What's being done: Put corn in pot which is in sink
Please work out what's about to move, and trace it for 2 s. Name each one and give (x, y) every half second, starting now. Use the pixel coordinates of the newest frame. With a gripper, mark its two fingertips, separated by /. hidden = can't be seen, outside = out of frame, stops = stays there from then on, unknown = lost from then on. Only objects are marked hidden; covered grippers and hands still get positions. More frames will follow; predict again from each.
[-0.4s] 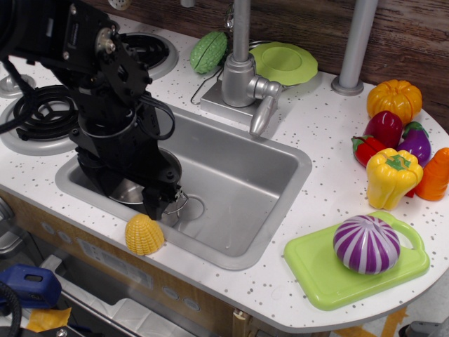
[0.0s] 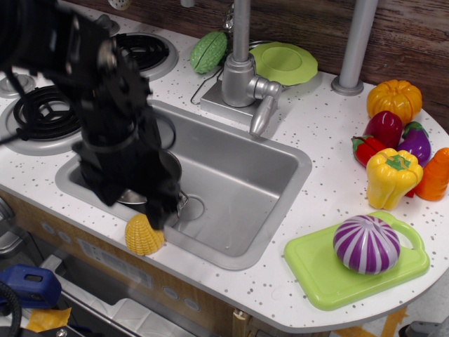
yellow toy corn: (145, 234) (144, 234) (142, 234) (132, 211) (126, 198)
black robot gripper: (109, 205)/(157, 228) (117, 222)/(160, 243) (117, 230)/(155, 249) (111, 209)/(148, 227) (107, 196)/(143, 214)

